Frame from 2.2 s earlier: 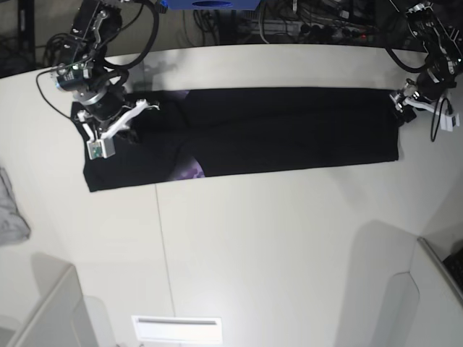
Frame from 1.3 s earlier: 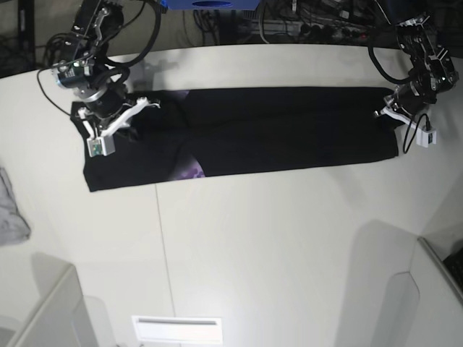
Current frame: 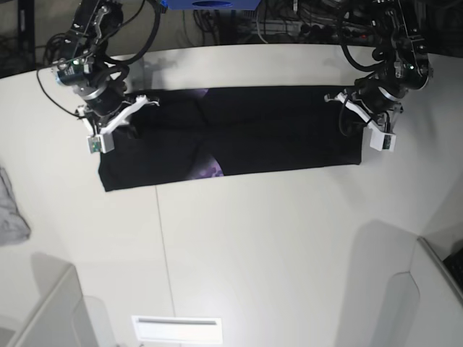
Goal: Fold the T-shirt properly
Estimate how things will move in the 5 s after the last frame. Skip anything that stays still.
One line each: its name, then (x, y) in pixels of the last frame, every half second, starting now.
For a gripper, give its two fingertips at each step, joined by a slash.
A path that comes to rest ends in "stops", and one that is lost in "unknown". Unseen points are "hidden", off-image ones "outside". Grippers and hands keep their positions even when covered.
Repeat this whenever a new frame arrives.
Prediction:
black T-shirt with sun print: (224, 134) (215, 134) (209, 134) stops
robot's left gripper: (339, 131)/(337, 131) (291, 138)/(288, 138) (261, 136)/(259, 135) (251, 144)/(248, 144) (241, 148)/(239, 147) (241, 142)/(239, 142) (226, 135)/(200, 129) (217, 150)/(191, 138) (352, 135)/(352, 135) (380, 115)/(380, 115) (339, 123)/(339, 123)
robot's right gripper: (137, 143)/(136, 143) (137, 139)/(137, 139) (137, 140)/(137, 140) (137, 140)/(137, 140) (137, 140)/(137, 141) (137, 140)/(137, 141) (137, 141)/(137, 141) (125, 146)/(125, 146) (100, 159)/(71, 153) (107, 154)/(85, 144) (122, 151)/(100, 141)

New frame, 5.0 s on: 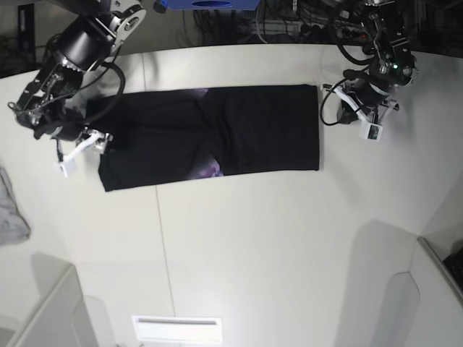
black T-shirt with sun print: (206, 134) (207, 134) (209, 135) (211, 137) (217, 141) (228, 143) (246, 141) (254, 141) stops
robot's left gripper: (339, 123)/(339, 123) (321, 134)/(321, 134) (324, 139)/(324, 139) (320, 140)/(320, 140) (300, 154)/(300, 154) (299, 153)/(299, 153) (301, 152)/(301, 152) (301, 152)/(301, 152) (302, 151)/(302, 151) (314, 142)/(314, 142) (327, 139)/(326, 139)
robot's right gripper: (122, 151)/(100, 141) (135, 149)/(115, 141) (125, 147)/(123, 145) (125, 164)/(123, 163) (145, 175)/(142, 175) (184, 170)/(181, 170) (232, 162)/(229, 162) (249, 158)/(246, 158) (260, 155)/(257, 155) (259, 166)/(256, 166) (269, 158)/(266, 158)

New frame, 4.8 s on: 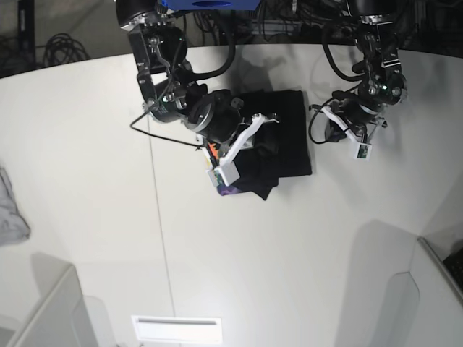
robot's left gripper: (327, 139)/(327, 139) (327, 134)/(327, 134) (359, 109)/(359, 109) (360, 107)/(360, 107) (360, 107)/(360, 107) (362, 107)/(362, 107) (368, 107)/(368, 107) stops
robot's right gripper: (271, 157)/(268, 158) (267, 164)/(265, 164) (268, 165)/(265, 165) (267, 159)/(264, 159) (277, 158)/(255, 159) (308, 147)/(285, 151) (331, 143)/(309, 152) (352, 156)/(329, 171) (244, 180)/(243, 180) (279, 158)/(279, 158) (306, 170)/(306, 170)

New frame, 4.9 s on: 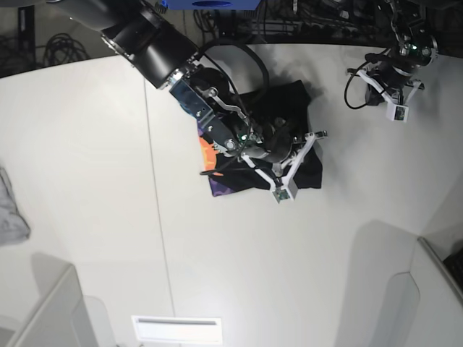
black T-shirt with sun print: (260, 140) (260, 140) (260, 140) (260, 140) (261, 139) (260, 132) (255, 114) (251, 109) (252, 118) (250, 124) (248, 126)
robot's left gripper: (366, 105)/(366, 105) (360, 129)/(358, 129) (351, 148)/(322, 149) (316, 153)/(289, 156) (298, 151)/(286, 153) (289, 146)/(286, 146) (280, 139)/(277, 137) (263, 144)/(261, 140) (249, 150)/(250, 146) (240, 153)/(240, 148) (237, 153)/(237, 149)
robot's right gripper: (305, 165)/(305, 165) (234, 174)/(234, 175) (197, 150)/(197, 150) (197, 144)/(197, 145) (197, 143)/(197, 143) (157, 137)/(157, 137) (149, 122)/(149, 122) (132, 102)/(132, 102) (137, 90)/(137, 89) stops

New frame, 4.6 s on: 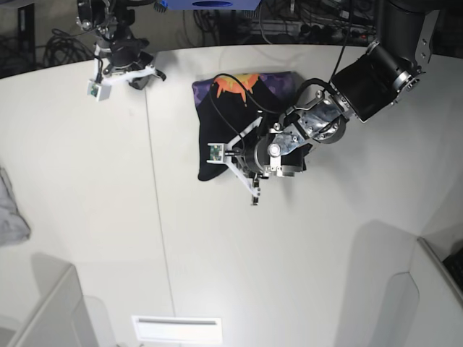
robot's left gripper: (239, 153)/(240, 148) (236, 153)/(237, 149) (236, 160)/(237, 150) (224, 181)/(230, 150) (230, 224)/(228, 207) (291, 197)/(290, 197) (336, 121)/(336, 121) (353, 37)/(353, 37) (349, 2)/(349, 2) outside (313, 2)/(313, 1)
robot's right gripper: (138, 91)/(137, 91) (137, 91)/(137, 91) (137, 91)/(137, 91) (137, 91)/(137, 91) (138, 91)/(137, 91) (151, 97)/(150, 97) (137, 63)/(137, 63) (145, 3)/(145, 3) outside outside outside

